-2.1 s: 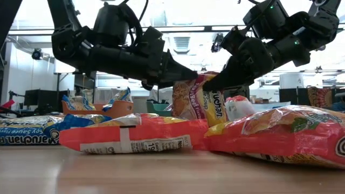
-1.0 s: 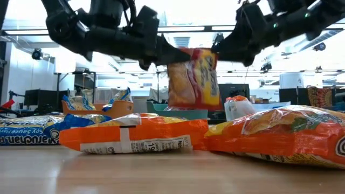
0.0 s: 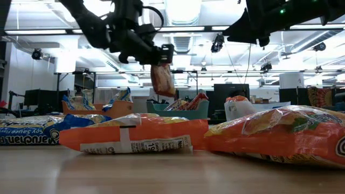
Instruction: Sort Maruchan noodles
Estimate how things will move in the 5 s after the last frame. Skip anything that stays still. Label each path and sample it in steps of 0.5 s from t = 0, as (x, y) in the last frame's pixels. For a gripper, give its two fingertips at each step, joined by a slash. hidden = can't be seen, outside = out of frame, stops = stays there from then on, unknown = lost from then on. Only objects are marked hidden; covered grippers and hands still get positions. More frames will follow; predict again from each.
red and yellow beef ramen packet: (162, 79) (160, 89) (157, 99) (157, 99) (157, 99) (157, 99) (157, 99) (157, 99) (157, 99) (155, 100) (151, 102)
robot's left gripper: (160, 63)/(160, 63) (157, 78)/(157, 78) (155, 80)/(159, 81) (147, 43)/(156, 45) (137, 34)/(139, 33) (133, 39)/(135, 39) (116, 37)/(120, 38) (108, 33)/(111, 33) stops
robot's right gripper: (223, 35)/(227, 39) (223, 38)/(228, 42) (223, 38)/(228, 43) (225, 28)/(228, 37) (215, 45)/(215, 45) (198, 55)/(200, 56) (174, 79)/(188, 83) (172, 96)/(186, 98) (172, 111)/(181, 111) (171, 99)/(171, 99) (171, 90)/(171, 90)

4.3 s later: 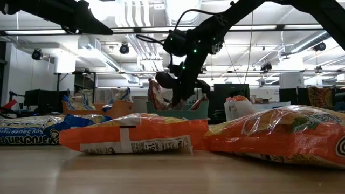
red and yellow beef ramen packet: (157, 99) (153, 101) (149, 103) (146, 105) stops
dark red ramen packet: (176, 110) (173, 108) (170, 106) (167, 105) stops
dark red ramen packet: (196, 109) (192, 109) (188, 109) (184, 109) stops
green plastic bin: (178, 114) (174, 114) (170, 115) (167, 115) stops
orange ramen packet: (286, 137) (286, 137) (286, 137) (286, 137) (286, 137) (286, 137) (285, 136) (275, 131) (240, 125) stops
orange ramen packet: (135, 135) (135, 135) (135, 135) (135, 135) (135, 135) (135, 135) (135, 135) (133, 135) (128, 134) stops
robot's left gripper: (109, 33)/(112, 33) (109, 33)/(112, 32) (111, 32)/(114, 32) (113, 33)/(116, 33) (121, 23)/(122, 21) (140, 22)/(137, 16) (154, 14)/(152, 9) (146, 22)/(142, 16) (140, 34)/(136, 30) (141, 49)/(138, 44) (184, 63)/(185, 61)
robot's right gripper: (175, 104)/(176, 104) (172, 94)/(172, 94) (171, 94)/(173, 94) (161, 80)/(170, 82) (182, 50)/(189, 55) (252, 32)/(246, 57) (342, 72)/(327, 90) (282, 128)/(282, 128) (240, 106)/(240, 106) (245, 85)/(245, 85) (264, 111)/(266, 113)

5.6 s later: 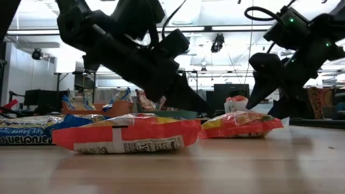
orange ramen packet: (240, 125) (238, 124) (232, 122) (224, 111) (215, 97) (230, 88) (252, 79) (264, 82) (262, 100) (260, 108) (259, 110)
robot's left gripper: (206, 106)/(209, 108) (207, 124)/(211, 126) (205, 126)/(209, 128) (204, 126)/(208, 129) (192, 102)/(195, 104) (165, 52)/(166, 53) (150, 41)/(151, 39) stops
robot's right gripper: (248, 109)/(261, 123) (247, 112)/(260, 129) (219, 109)/(229, 128) (213, 115)/(218, 125) (205, 93)/(207, 97) (208, 58)/(208, 59) (243, 47)/(244, 47) (266, 78)/(267, 77) (254, 93)/(256, 92) (250, 101)/(254, 101) (242, 103)/(249, 102)

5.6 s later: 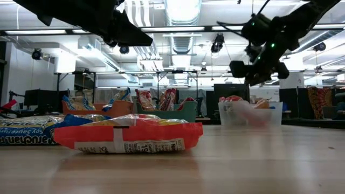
orange ramen packet: (128, 134) (128, 134) (128, 134) (128, 134) (128, 134) (132, 133) (143, 131) (153, 128) stops
robot's left gripper: (150, 43)/(151, 41) (150, 44)/(151, 42) (150, 44)/(151, 43) (148, 50)/(148, 46) (132, 60)/(129, 54) (143, 90)/(140, 85) (150, 116)/(150, 116) (141, 76)/(139, 75) (123, 111)/(121, 112) (129, 116)/(127, 117) (123, 125)/(122, 125)
robot's right gripper: (245, 85)/(249, 85) (253, 88)/(253, 88) (261, 110)/(261, 110) (250, 82)/(250, 82) (235, 65)/(235, 65) (230, 70)/(230, 70) (223, 69)/(223, 69) (220, 69)/(220, 69) (206, 51)/(209, 60) (203, 84)/(215, 105) (191, 104)/(205, 127)

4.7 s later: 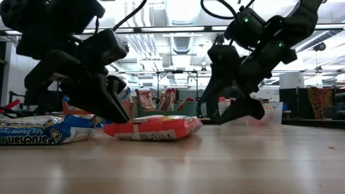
orange ramen packet: (153, 128) (153, 127) (152, 126) (150, 124) (158, 114) (170, 101) (225, 71) (242, 87) (246, 102) (244, 107) (246, 105)
robot's left gripper: (127, 121)/(125, 121) (122, 126)/(121, 126) (122, 126)/(121, 126) (123, 126)/(121, 126) (123, 121)/(122, 121) (125, 43)/(123, 42) outside outside outside stops
robot's right gripper: (202, 101)/(216, 121) (185, 106)/(199, 130) (168, 100)/(180, 127) (164, 107)/(171, 123) (167, 114)/(167, 114) (178, 79)/(178, 79) (226, 57)/(226, 57) (251, 75)/(251, 75) (241, 91)/(241, 91) (243, 108)/(243, 108) (245, 94)/(247, 93)

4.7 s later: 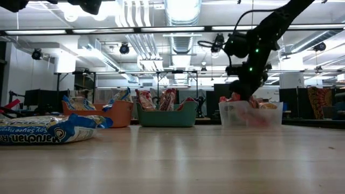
blue soy sauce ramen packet: (46, 129) (46, 129) (46, 129) (46, 129) (46, 129) (46, 129) (46, 129) (46, 129) (46, 128) (56, 124) (71, 119)
robot's left gripper: outside outside outside outside outside (123, 15)/(122, 13) (106, 58)/(101, 50) (87, 114)/(68, 115) (96, 125)/(82, 125) (95, 130)/(84, 130) (95, 125)/(94, 125)
robot's right gripper: (242, 102)/(242, 102) (245, 87)/(247, 86) (242, 107)/(242, 107) (244, 105)/(244, 105) (241, 80)/(241, 80) (227, 70)/(227, 70) (226, 53)/(226, 53) (228, 46)/(228, 46) (231, 51)/(231, 51) (241, 67)/(241, 67) (241, 66)/(241, 66)

